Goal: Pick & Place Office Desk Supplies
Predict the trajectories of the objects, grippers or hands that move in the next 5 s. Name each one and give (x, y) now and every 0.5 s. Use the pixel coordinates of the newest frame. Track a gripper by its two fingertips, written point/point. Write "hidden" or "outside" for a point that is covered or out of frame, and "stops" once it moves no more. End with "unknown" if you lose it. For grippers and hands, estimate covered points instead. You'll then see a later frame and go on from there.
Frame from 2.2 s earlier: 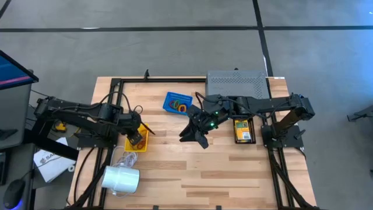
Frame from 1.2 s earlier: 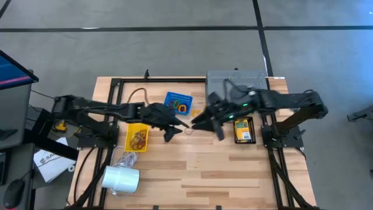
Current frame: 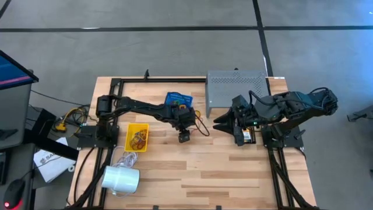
robot's left gripper: (187, 127)/(189, 134) (188, 127)/(188, 134) (186, 130)/(187, 137) (185, 135)/(185, 135) (183, 133)/(183, 133) (183, 127)/(183, 127) (187, 131)/(189, 135) (190, 136)/(192, 140) (189, 135)/(191, 140) (190, 136)/(190, 137) (188, 137)/(188, 137)
robot's right gripper: (213, 127)/(214, 122) (213, 127)/(214, 122) (213, 128)/(214, 124) (214, 129)/(214, 124) (214, 129)/(214, 124) (214, 129)/(214, 124) (214, 130)/(214, 125) (213, 130)/(214, 125) (214, 132)/(214, 127) (214, 134)/(214, 128) (215, 135)/(215, 130)

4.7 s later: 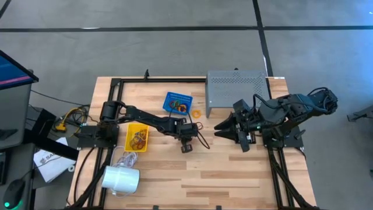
red rubber band: hidden hidden hidden hidden hidden hidden (140, 119) (135, 124) (134, 130) (136, 133) (138, 136)
robot's left gripper: (189, 137)/(190, 137) (187, 136)/(187, 136) (187, 133)/(187, 133) (184, 125)/(184, 125) (177, 119)/(177, 119) (168, 116)/(168, 116) (150, 112)/(150, 112) (134, 118)/(134, 118) (130, 122)/(130, 122) (132, 131)/(132, 131) (138, 137)/(138, 137)
robot's right gripper: (214, 134)/(214, 128) (215, 136)/(215, 131) (216, 137)/(215, 131) (215, 136)/(215, 131) (215, 135)/(215, 130) (214, 132)/(214, 127) (212, 126)/(212, 122) (209, 120)/(210, 116) stops

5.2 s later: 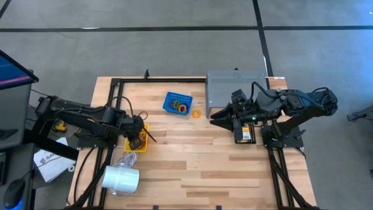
robot's left gripper: (139, 137)/(139, 137) (139, 136)/(139, 136) (137, 136)/(139, 141) (153, 133)/(155, 139) (154, 110)/(155, 115) (152, 105)/(153, 111) stops
robot's right gripper: (210, 122)/(210, 117) (210, 123)/(211, 119) (211, 124)/(211, 119) (210, 121)/(211, 116) (194, 114)/(196, 110) (190, 116)/(191, 113) (193, 120)/(193, 117) (192, 119)/(192, 116) (195, 115)/(196, 113) (196, 119)/(197, 116) (195, 120)/(197, 116)

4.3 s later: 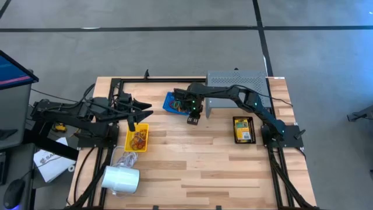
robot's right gripper: (197, 118)/(197, 116) (194, 119)/(196, 115) (196, 120)/(197, 116) (197, 118)/(197, 117) (197, 118)/(197, 118) (199, 123)/(199, 123) (198, 122)/(198, 122) (195, 122)/(195, 122) (184, 120)/(184, 120) (179, 102)/(179, 102) (172, 101)/(172, 101)

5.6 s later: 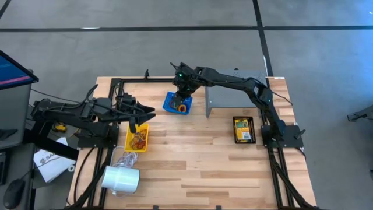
robot's right gripper: (175, 101)/(175, 101) (176, 101)/(176, 101) (176, 101)/(176, 100) (176, 99)/(178, 97) (176, 100)/(179, 97) (188, 102)/(190, 99) (217, 113)/(219, 109) (240, 131)/(241, 126) (247, 142)/(249, 138) (244, 142)/(246, 138) (243, 146)/(245, 140)

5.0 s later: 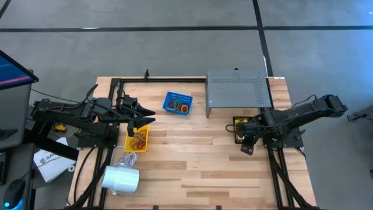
black tray with yellow crayon box: (244, 130) (244, 130) (244, 129) (245, 133) (246, 136) (246, 141) (248, 143) (250, 134) (249, 122) (248, 108) (248, 94)
robot's right gripper: (243, 146)/(245, 140) (243, 147)/(244, 141) (240, 147)/(241, 142) (240, 143)/(240, 141) (240, 148)/(240, 148) (240, 154)/(240, 154) (243, 157)/(243, 157) (247, 150)/(247, 150) (245, 136)/(245, 136) (243, 122)/(243, 122) (245, 108)/(245, 108)

